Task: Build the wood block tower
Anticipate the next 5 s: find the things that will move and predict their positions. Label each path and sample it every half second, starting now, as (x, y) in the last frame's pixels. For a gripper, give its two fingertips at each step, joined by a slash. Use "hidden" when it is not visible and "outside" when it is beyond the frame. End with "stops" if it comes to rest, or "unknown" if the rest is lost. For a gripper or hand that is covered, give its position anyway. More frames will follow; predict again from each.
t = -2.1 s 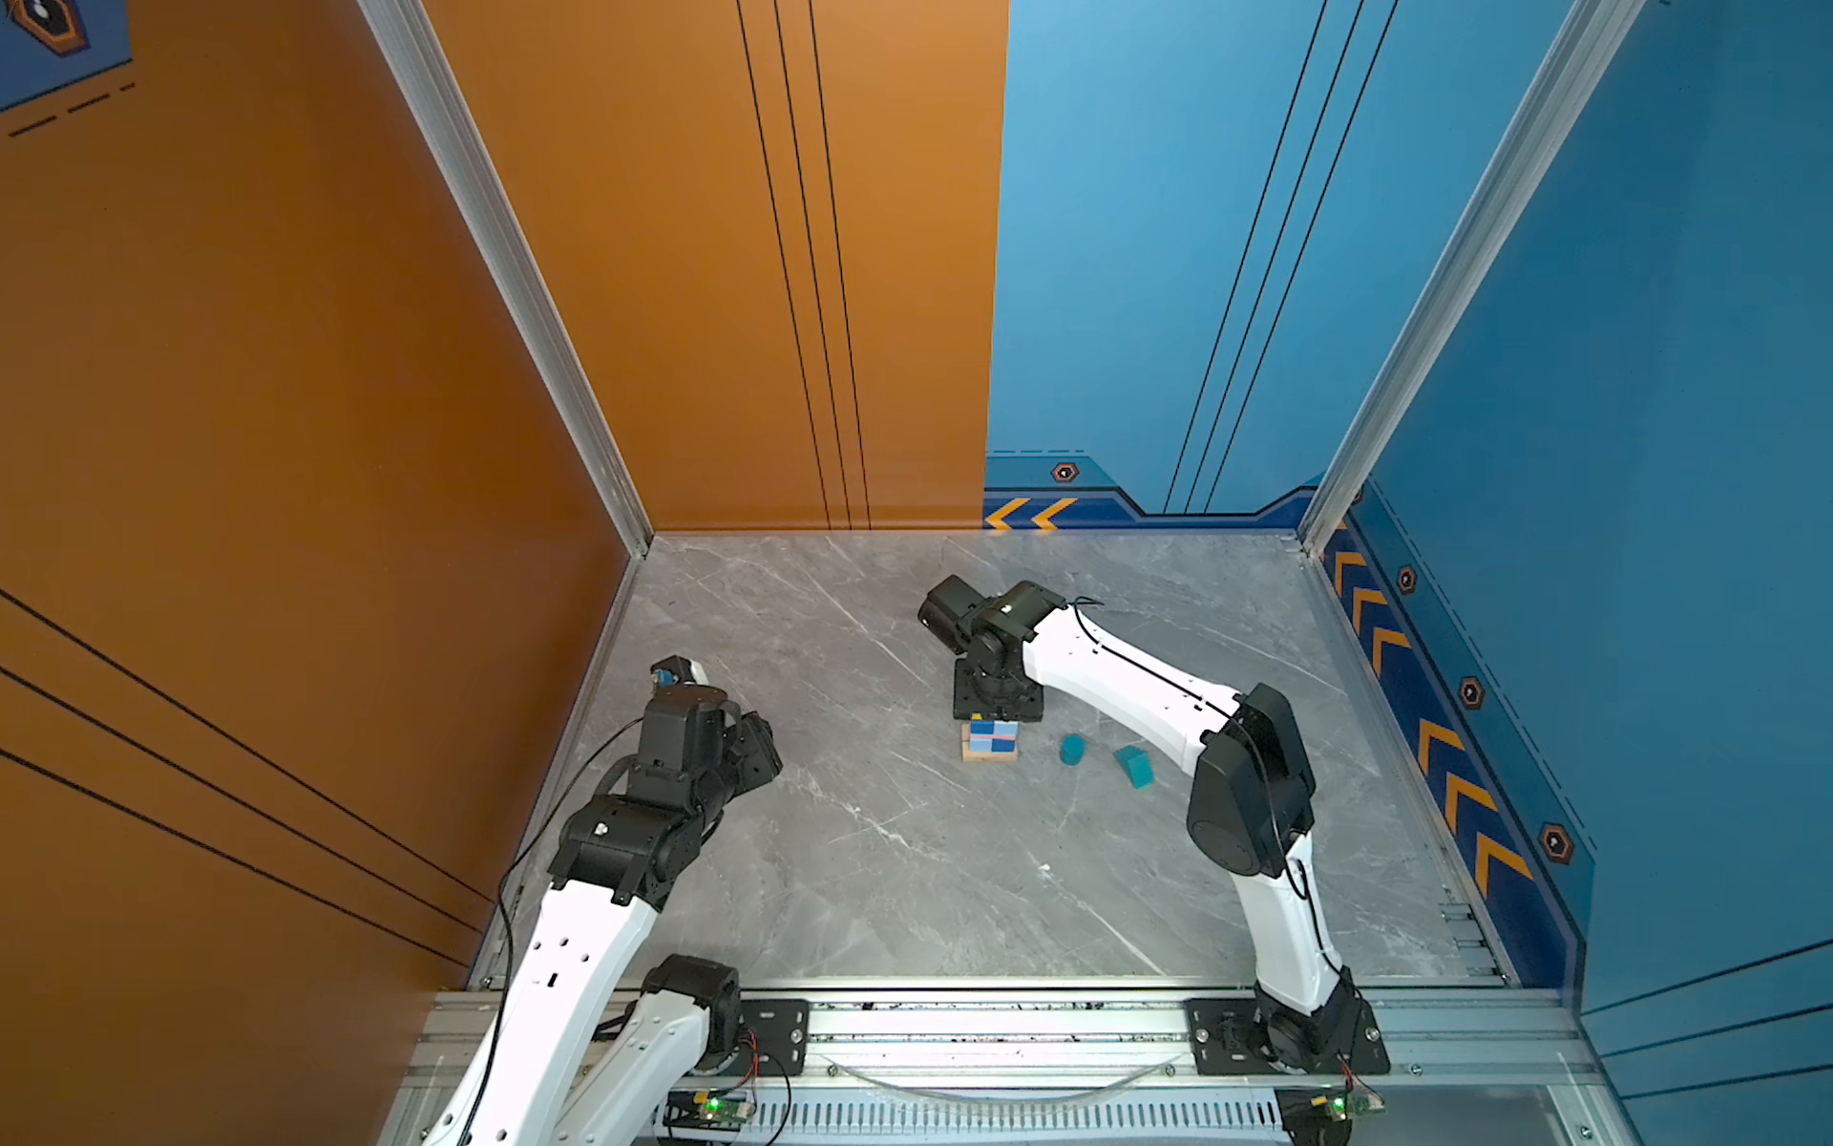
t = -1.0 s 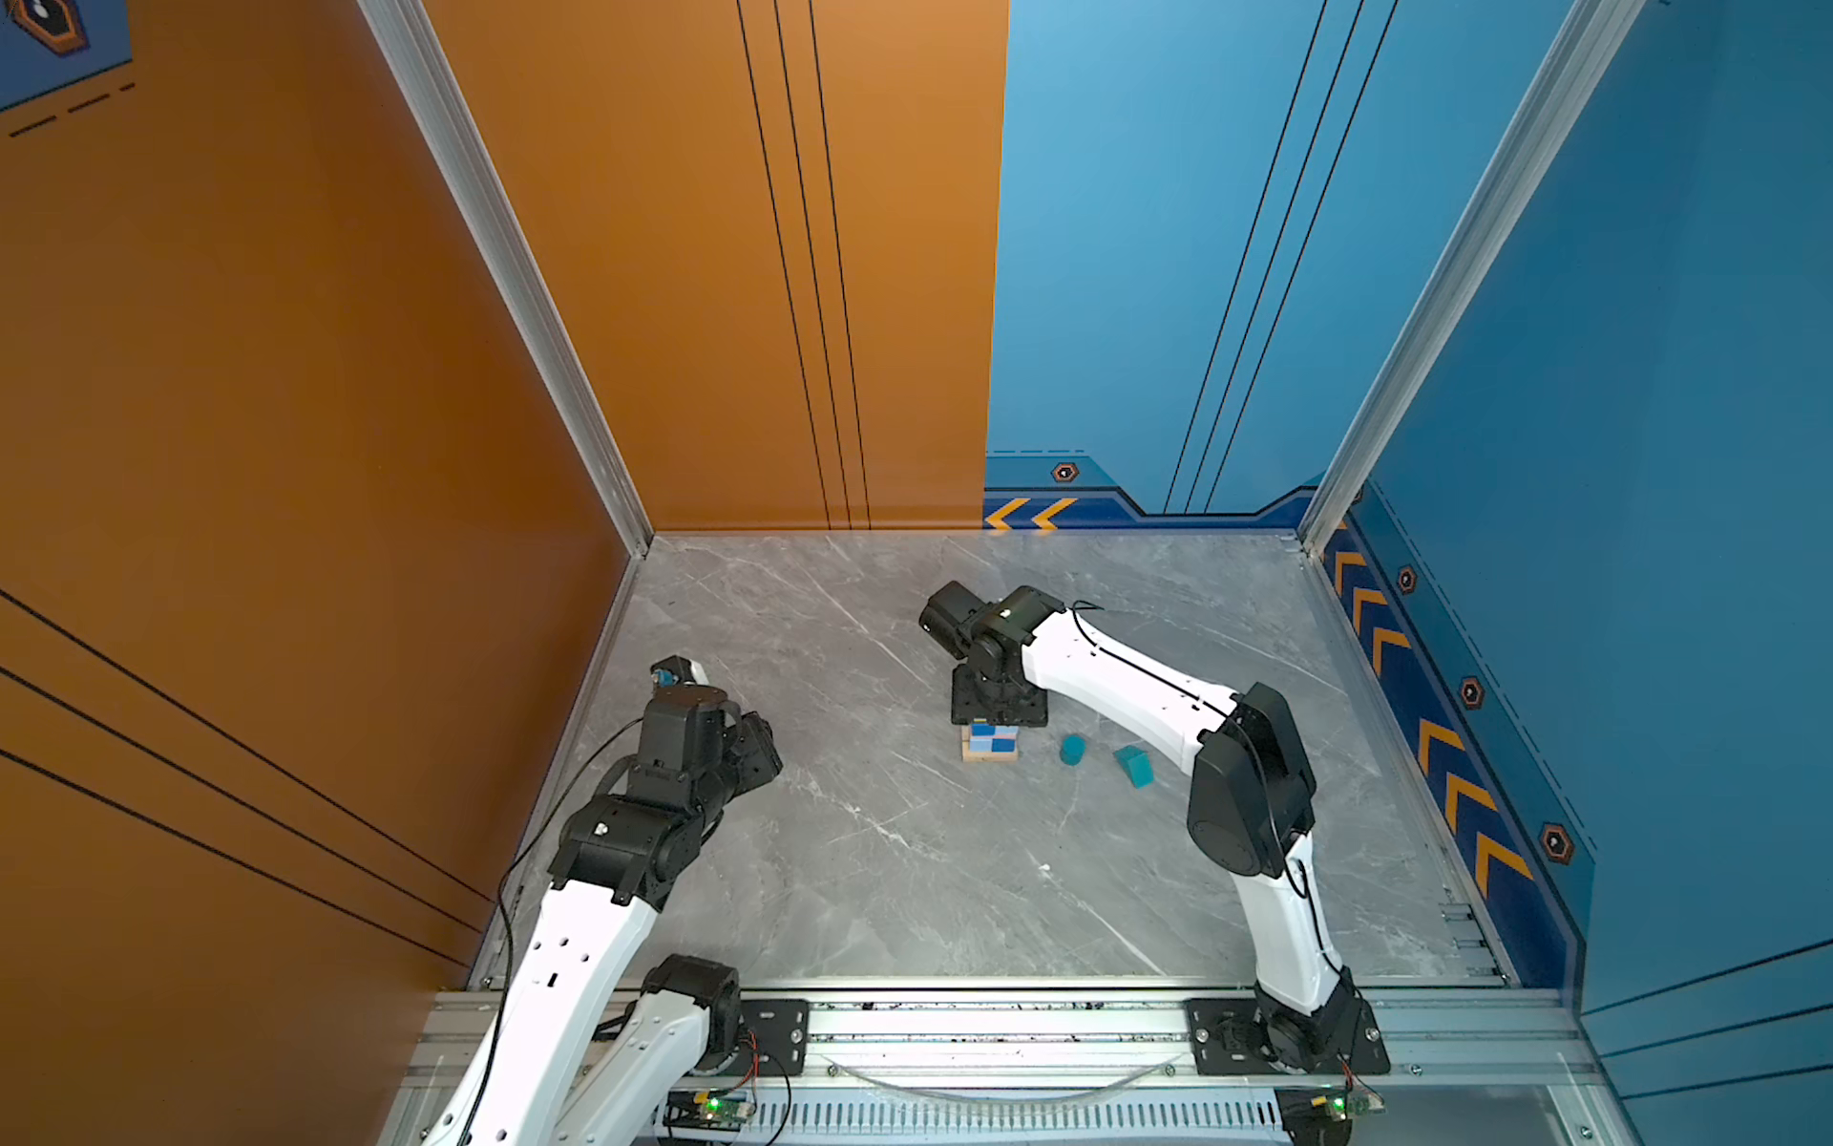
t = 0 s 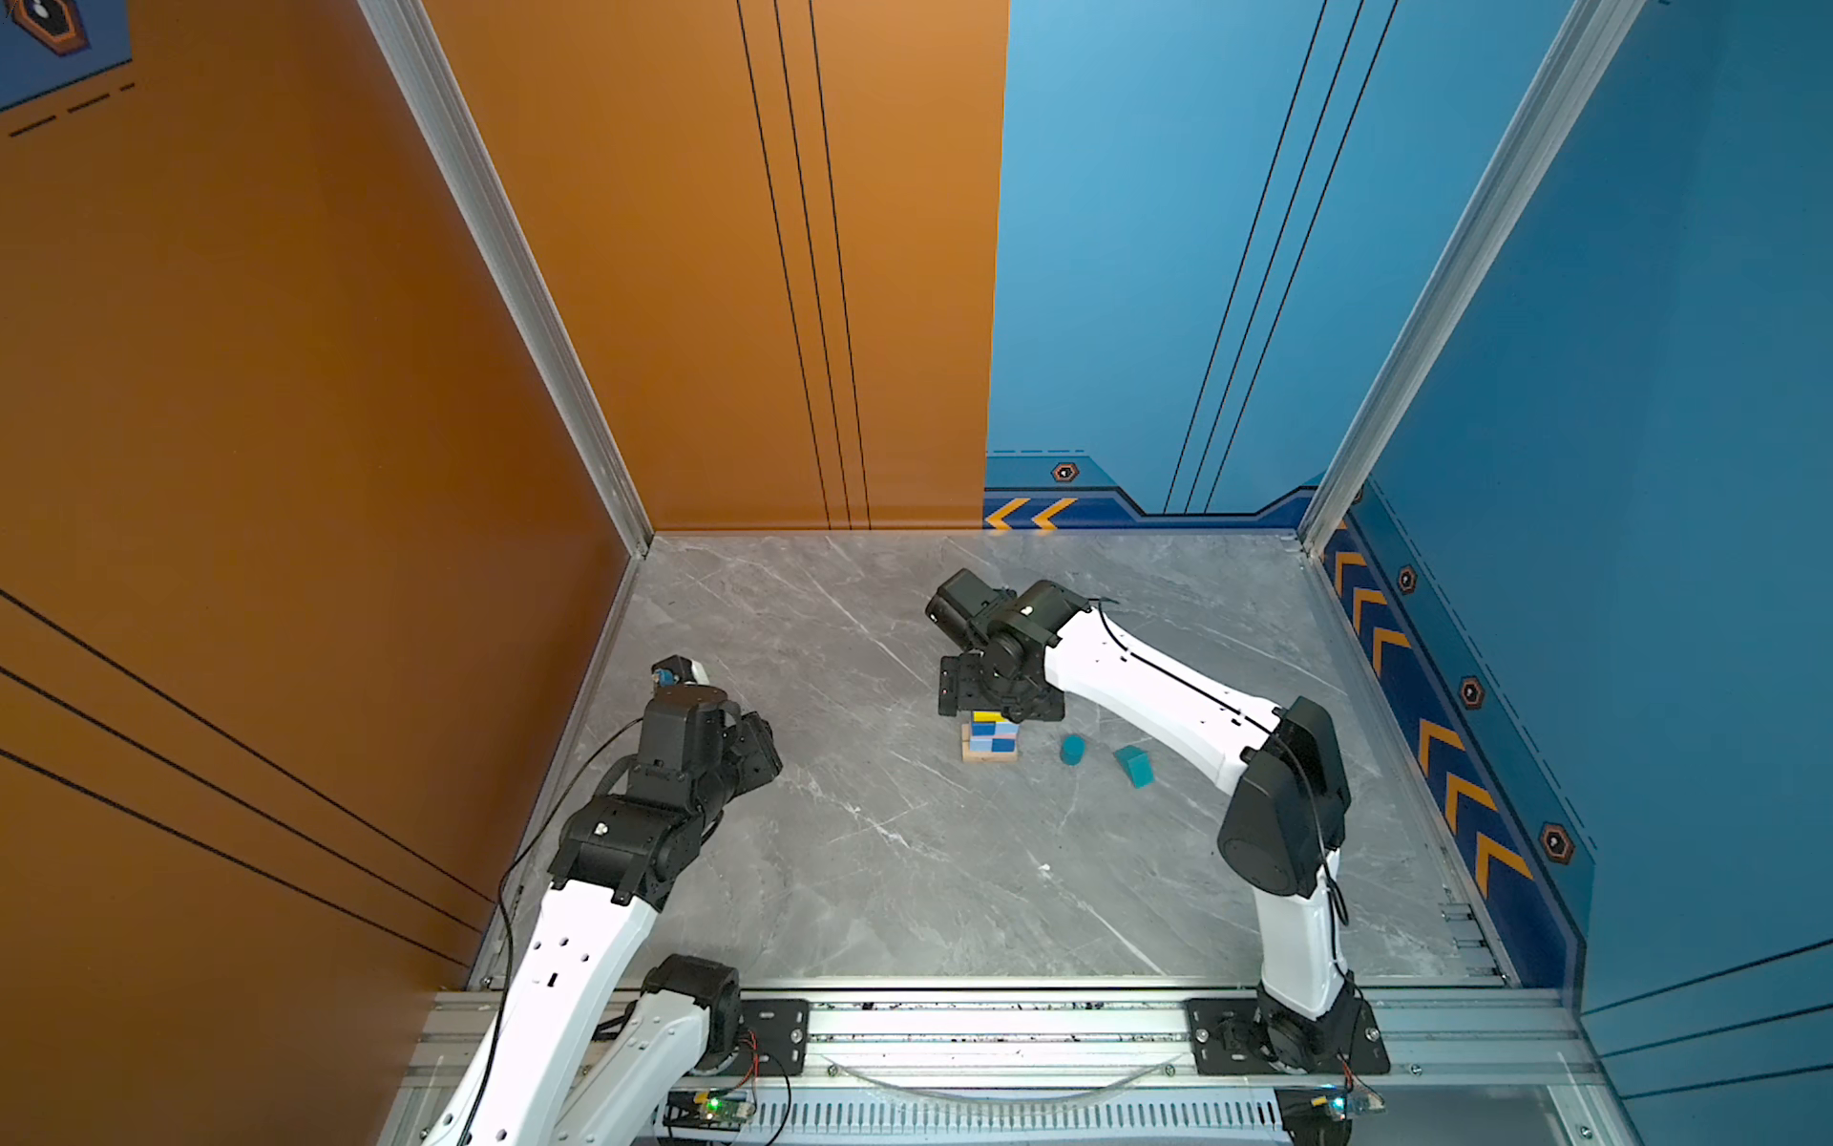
robot's left gripper: (723, 747)/(768, 728) (775, 747)/(796, 740) (904, 761)/(905, 761) (967, 756)/(968, 756) (977, 753)/(977, 753) (988, 740)/(988, 740) stops
robot's right gripper: (957, 704)/(1031, 708) (1011, 706)/(1044, 709) (1086, 717)/(1087, 717) (1105, 711)/(1105, 711) (1114, 715)/(1115, 715) stops

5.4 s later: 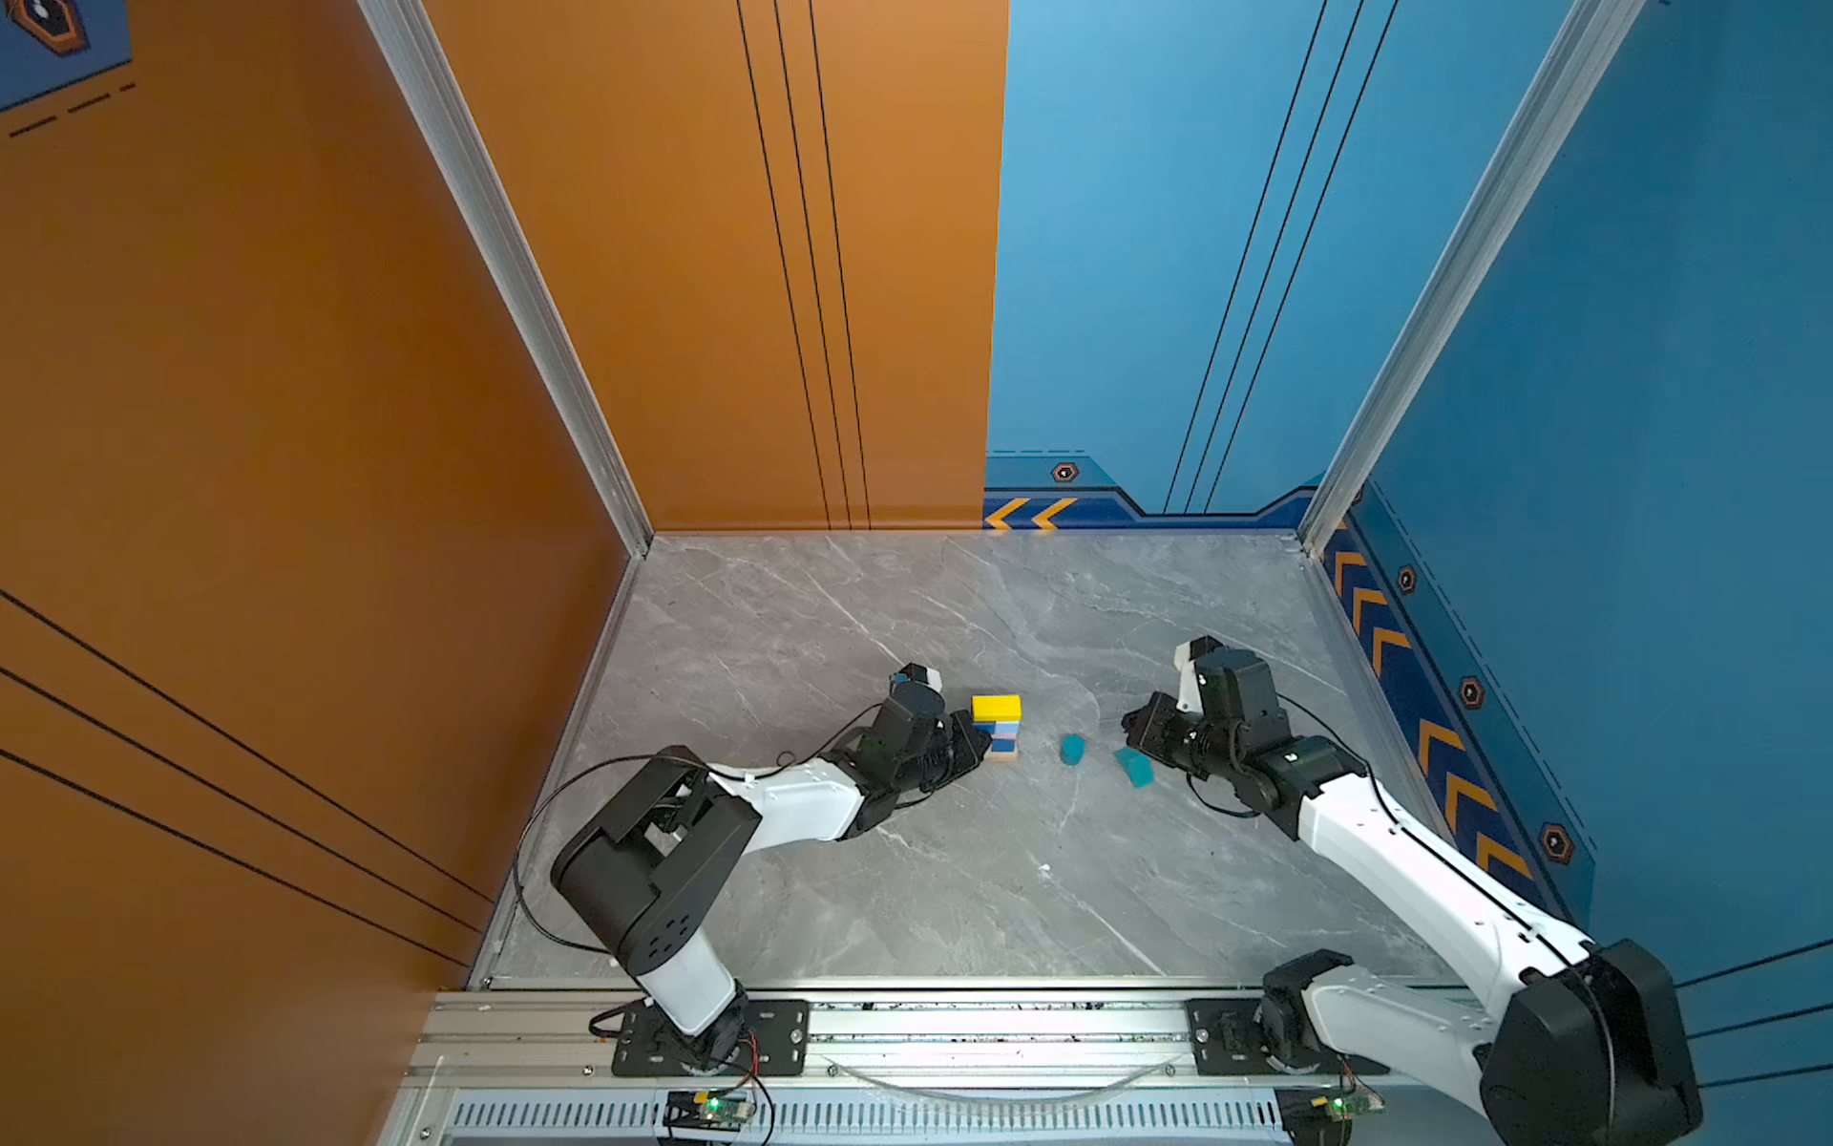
robot's left gripper: (991, 739)/(991, 739) (991, 739)/(991, 739) (989, 738)/(990, 738) (990, 738)/(990, 738) (999, 741)/(999, 741) (941, 721)/(941, 721) (879, 709)/(879, 709) stops
robot's right gripper: (1124, 721)/(1125, 721) (1125, 724)/(1125, 724) (1124, 725)/(1125, 725) (1124, 725)/(1125, 725) (1120, 727)/(1121, 728) (1092, 730)/(1092, 731) (1061, 702)/(1062, 702) (1032, 699)/(1033, 700) (1021, 699)/(1022, 699) (1022, 700)/(1022, 701) (1059, 691)/(1066, 694)

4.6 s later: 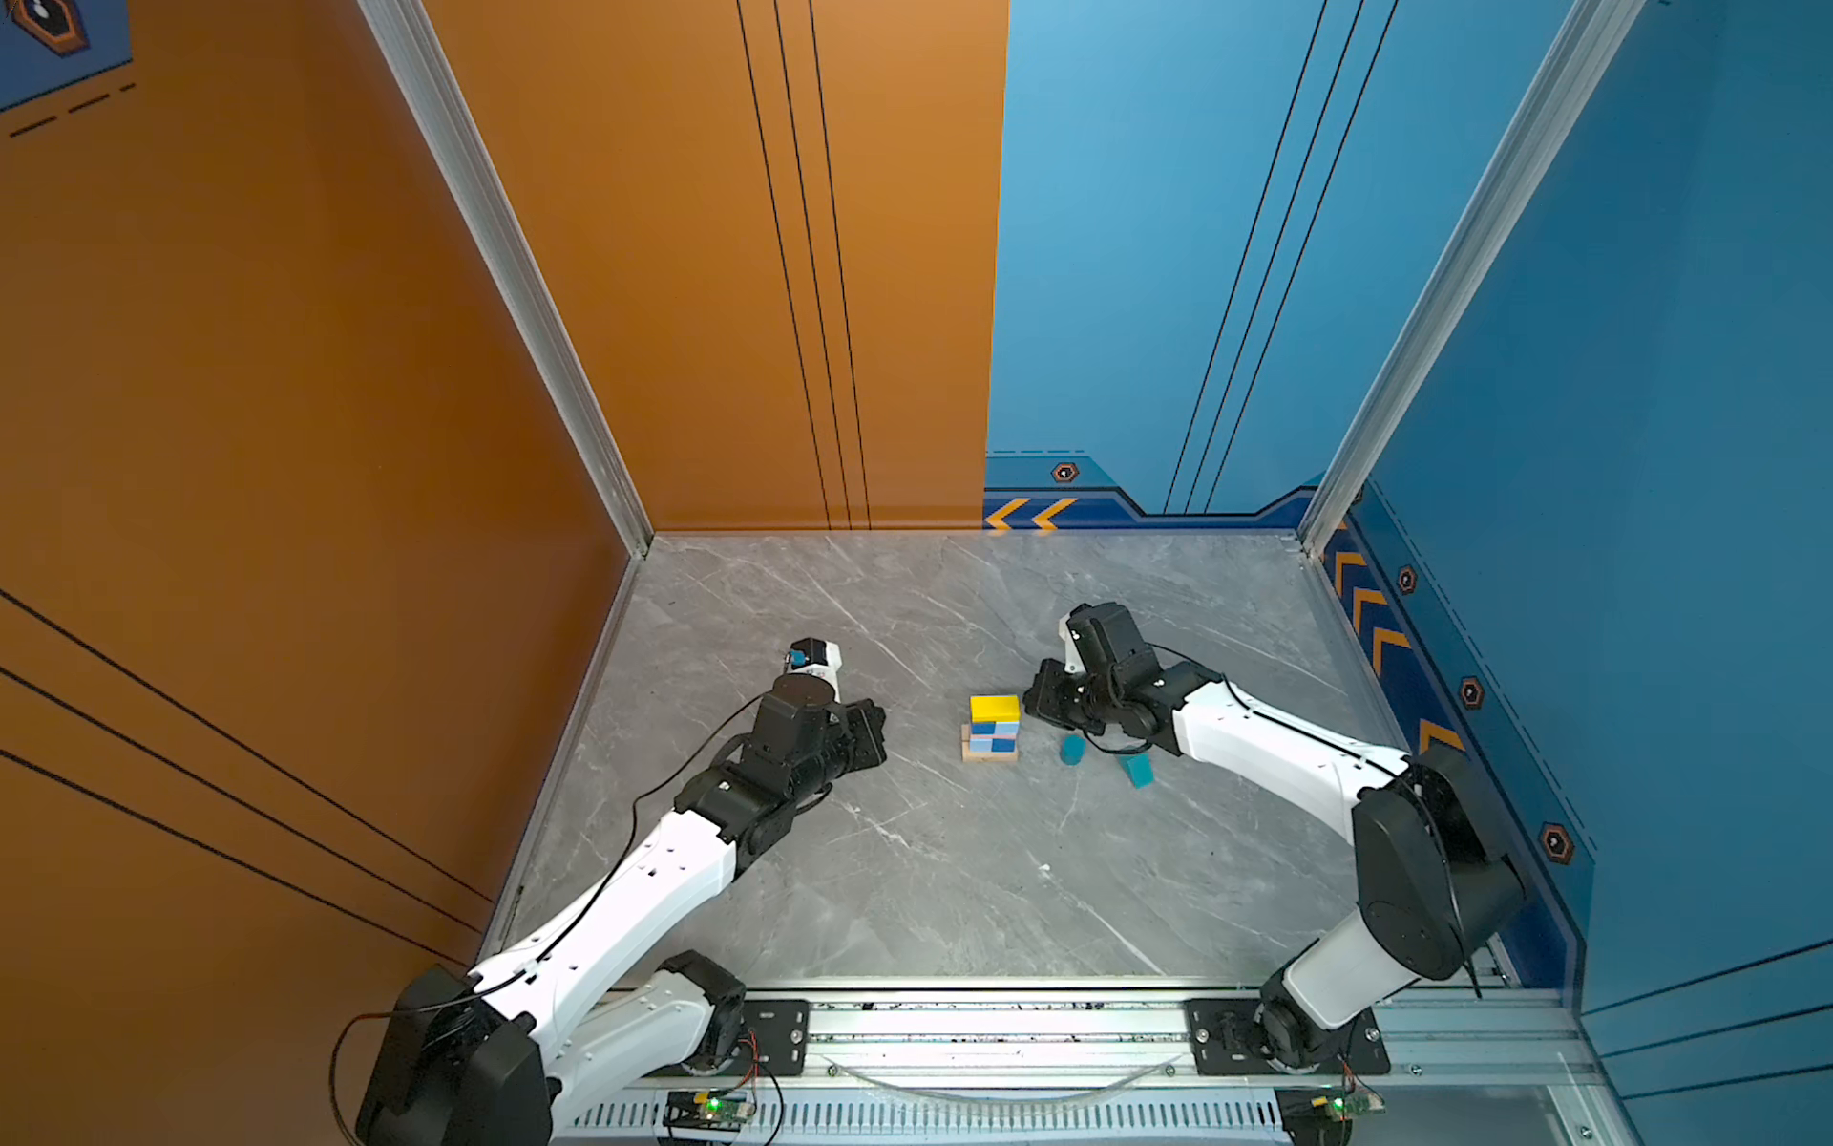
robot's right gripper: (1025, 698)/(1026, 699) (1060, 698)/(1084, 706) (1056, 731)/(1102, 739) (1052, 737)/(1091, 743) (1052, 736)/(1082, 740) (1055, 737)/(1086, 740) (1057, 745)/(1086, 747) (1060, 743)/(1081, 745) (1060, 729)/(1080, 730) (1050, 683)/(1071, 682) (1013, 675)/(1034, 671)

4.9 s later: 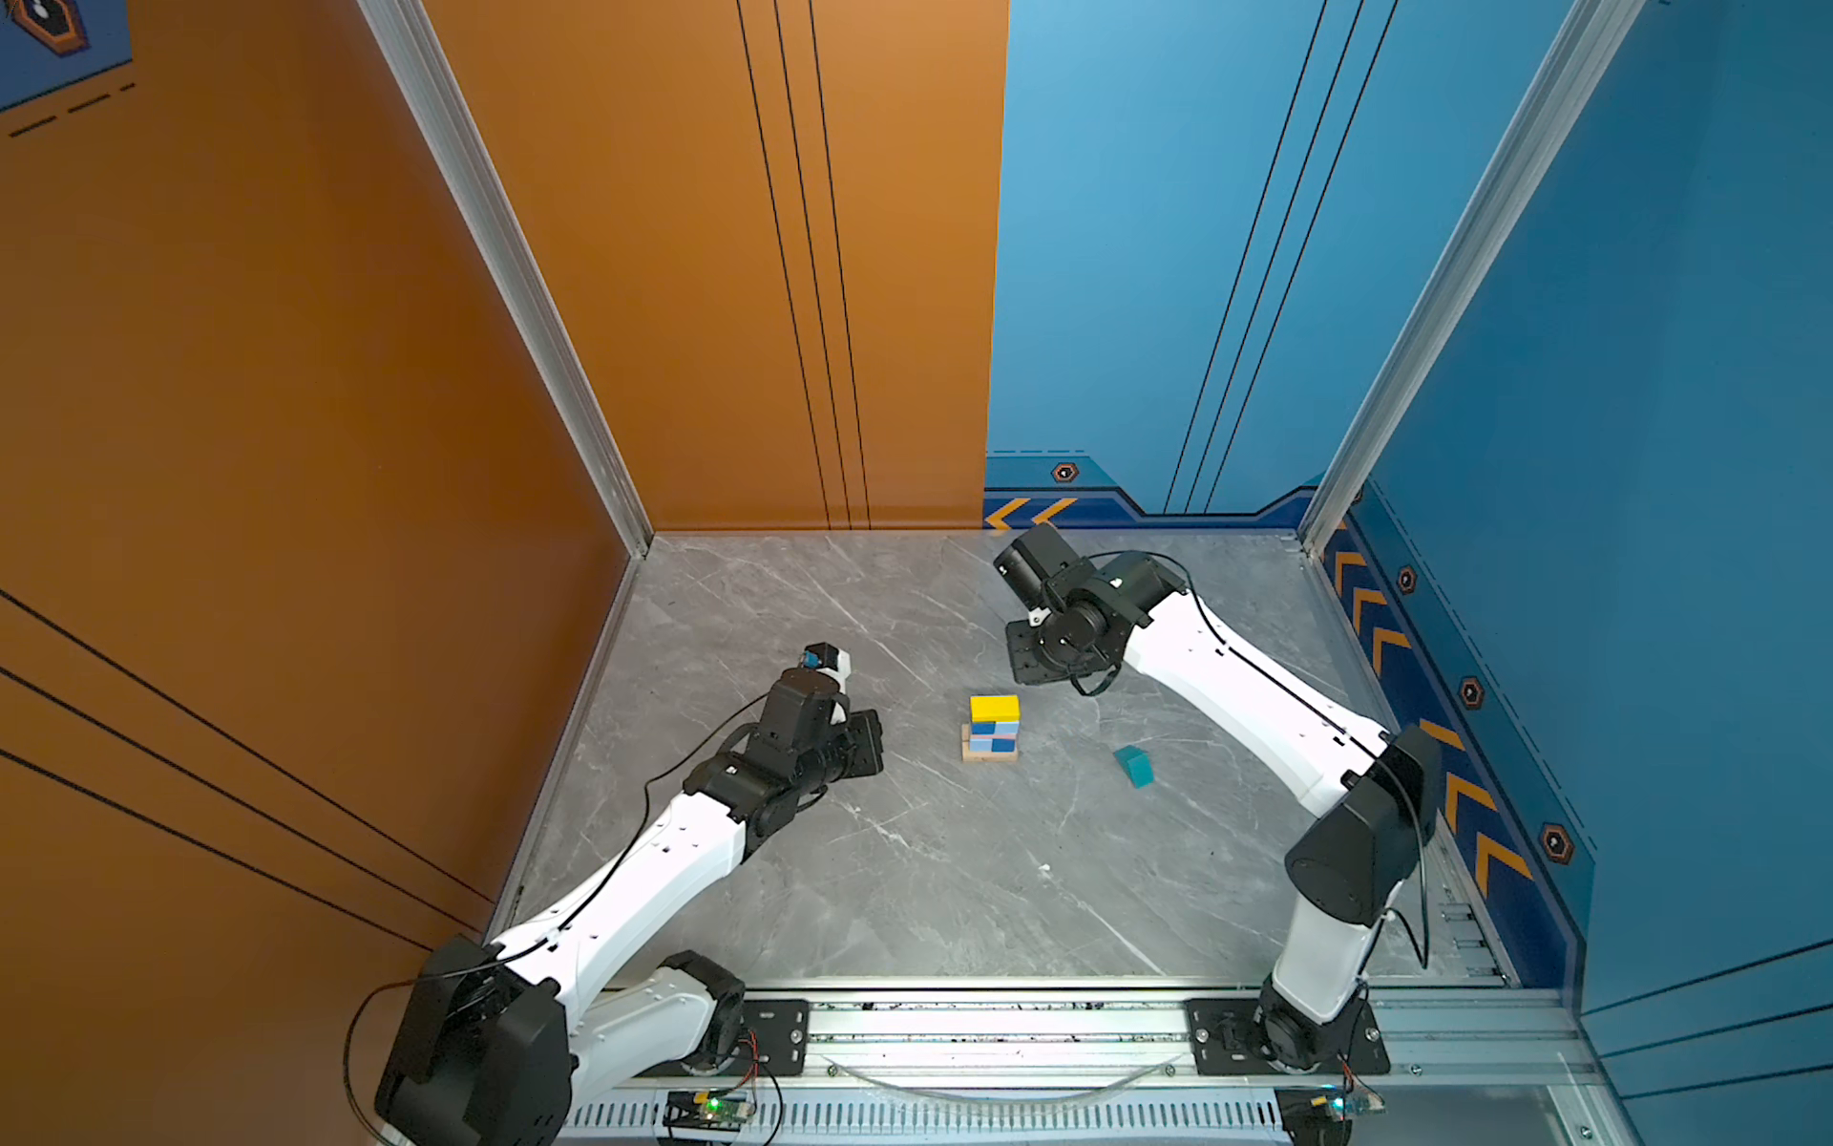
robot's right gripper: (1026, 666)/(1047, 663) (990, 695)/(1011, 690) (988, 699)/(1008, 693) stops

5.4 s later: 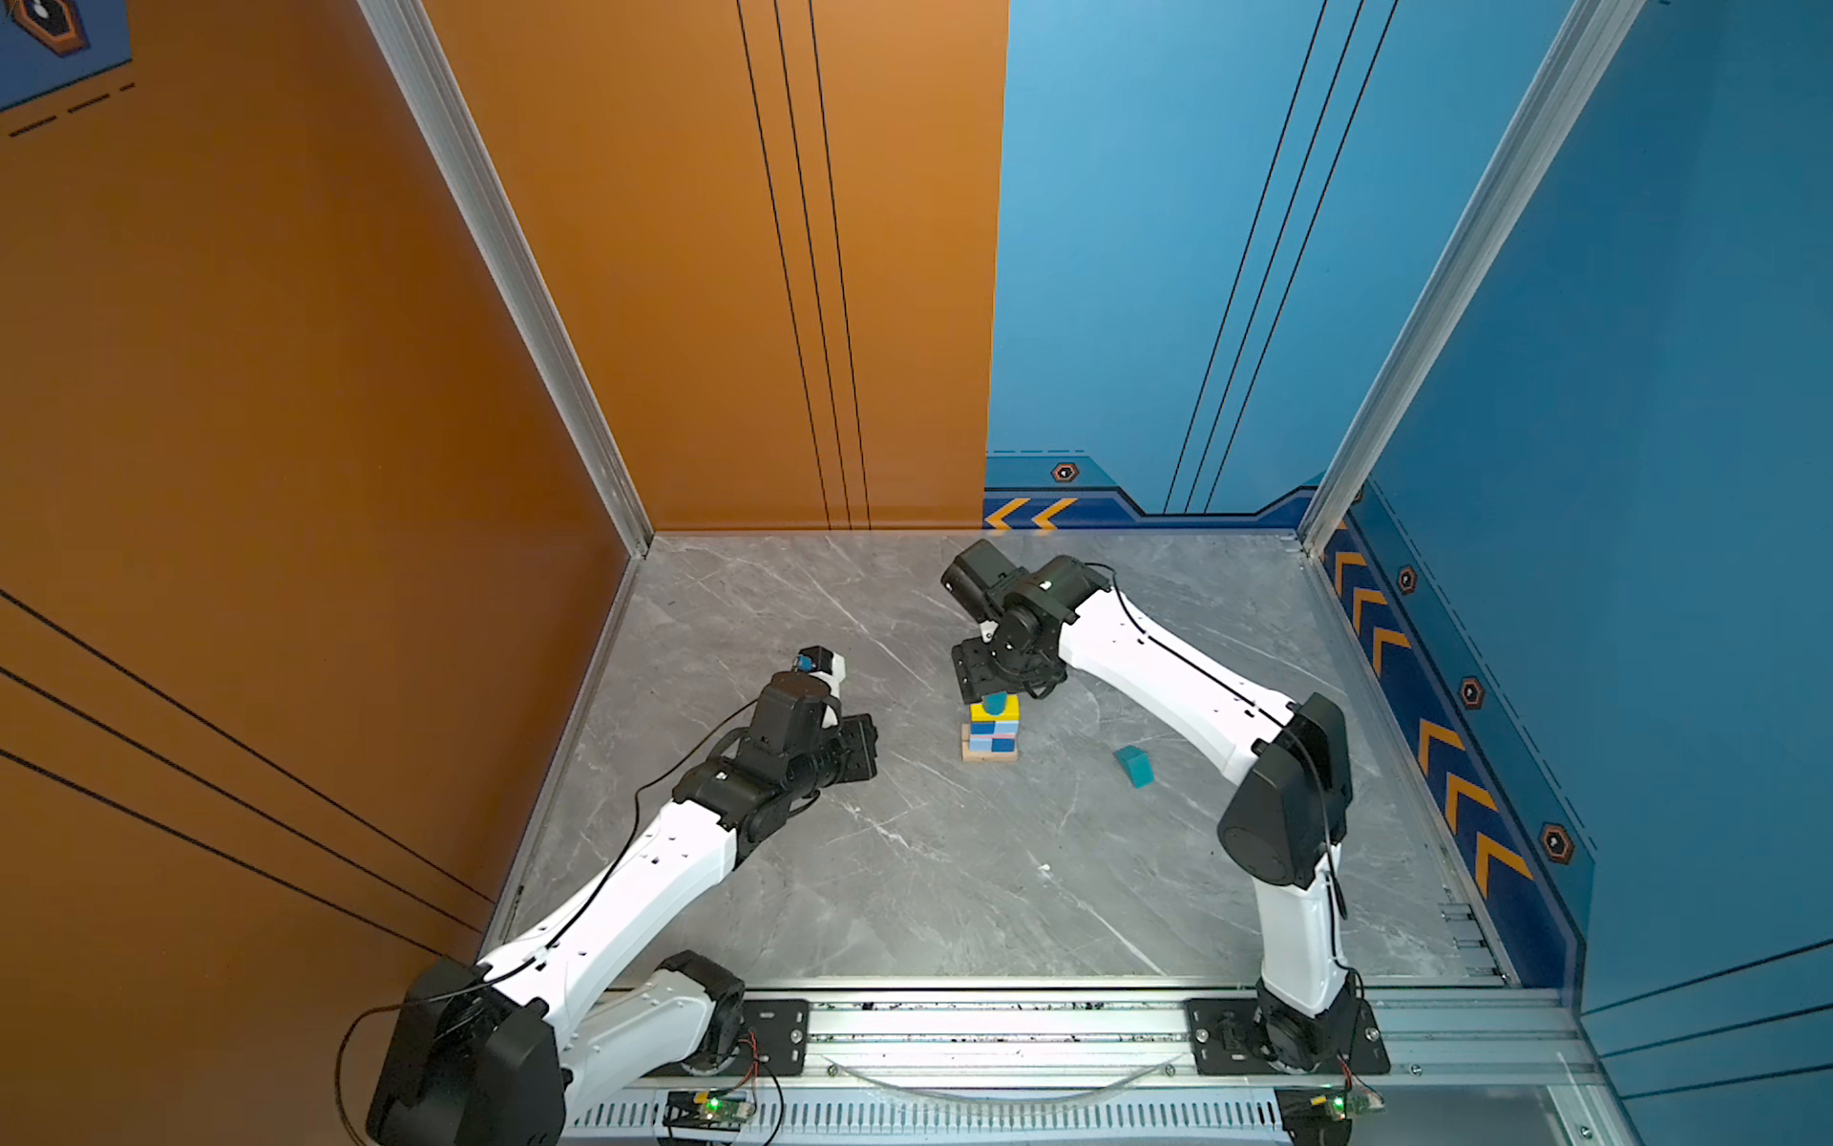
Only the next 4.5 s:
robot's right gripper: (971, 688)/(1026, 676) (1073, 679)/(1131, 677) (1150, 725)/(1200, 740) (1119, 744)/(1166, 762) (1104, 757)/(1141, 768) (1091, 757)/(1122, 764) (1101, 742)/(1144, 751) (1093, 749)/(1134, 757) (1098, 751)/(1118, 755) (1085, 761)/(1107, 760)

